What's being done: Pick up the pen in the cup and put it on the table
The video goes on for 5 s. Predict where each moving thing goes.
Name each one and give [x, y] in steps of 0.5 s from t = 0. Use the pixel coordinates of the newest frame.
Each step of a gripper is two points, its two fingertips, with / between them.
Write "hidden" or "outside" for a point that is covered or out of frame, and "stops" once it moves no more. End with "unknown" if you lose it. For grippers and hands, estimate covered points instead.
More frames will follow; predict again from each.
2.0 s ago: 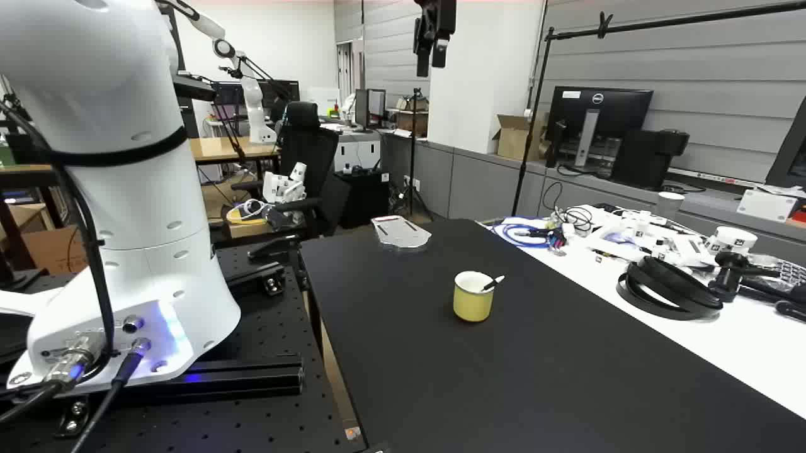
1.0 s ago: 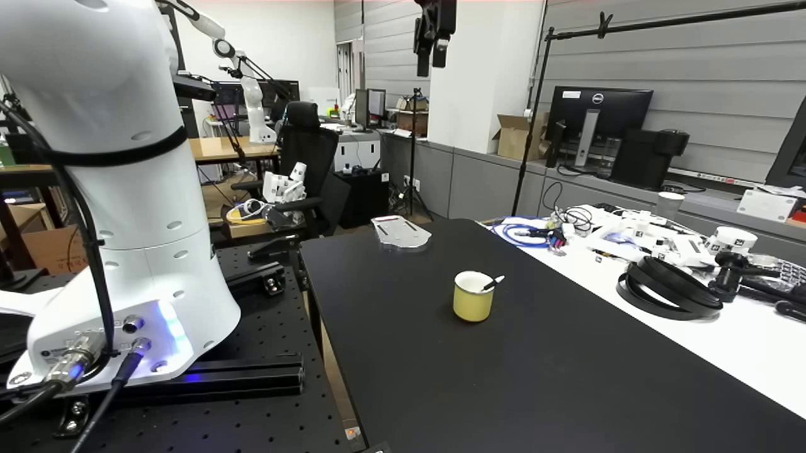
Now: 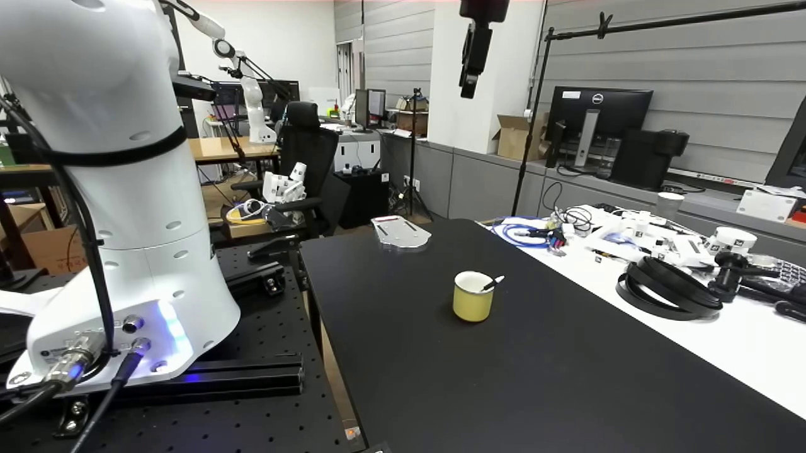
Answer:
gripper: [468, 97]/[466, 87] [495, 137]/[503, 126] [501, 143]/[510, 133] [501, 143]/[510, 133] [502, 145]/[512, 134] [524, 150]/[531, 138] [532, 185]/[540, 173] [530, 216]/[540, 204] [520, 237]/[531, 226] [513, 255]/[525, 246] [512, 269]/[524, 262]

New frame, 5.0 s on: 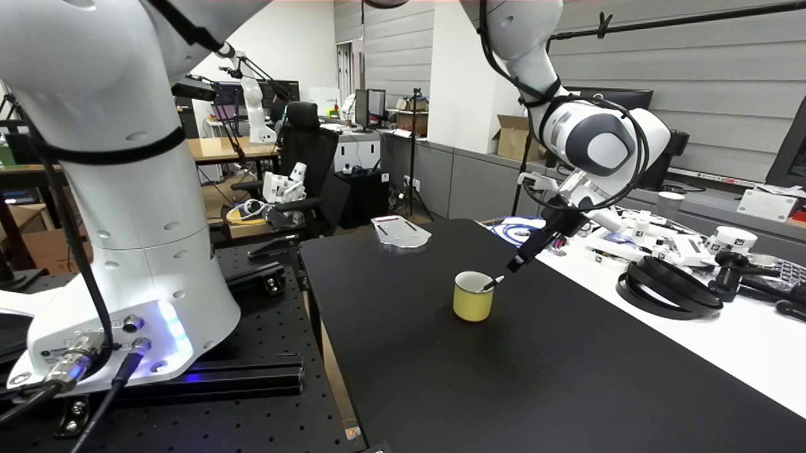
gripper: [512, 269]/[524, 262] [520, 286]/[531, 279] [520, 285]/[530, 278] [509, 292]/[519, 284] [506, 292]/[515, 283] [504, 287]/[513, 279] [499, 288]/[508, 280] [499, 287]/[508, 279] [498, 285]/[507, 277] [497, 286]/[502, 282] [499, 285]/[501, 284]

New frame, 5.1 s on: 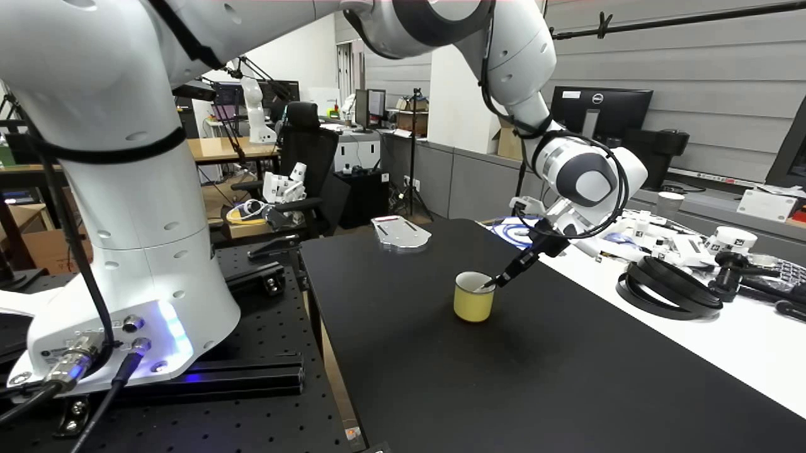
black and white marker pen: [482, 288] [486, 283] [496, 273] [512, 271] [528, 269] [543, 268] [545, 267] [535, 274] [530, 285] [532, 290] [533, 296]
gripper: [499, 285]/[501, 283] [503, 281]/[504, 280] [515, 271]/[516, 270] [529, 261]/[530, 259] [548, 260]/[549, 259] [565, 265]/[568, 264] [561, 265]/[564, 264] [549, 276]/[552, 275] [547, 290]/[549, 288] [549, 295]/[556, 290] [557, 284]/[576, 272]

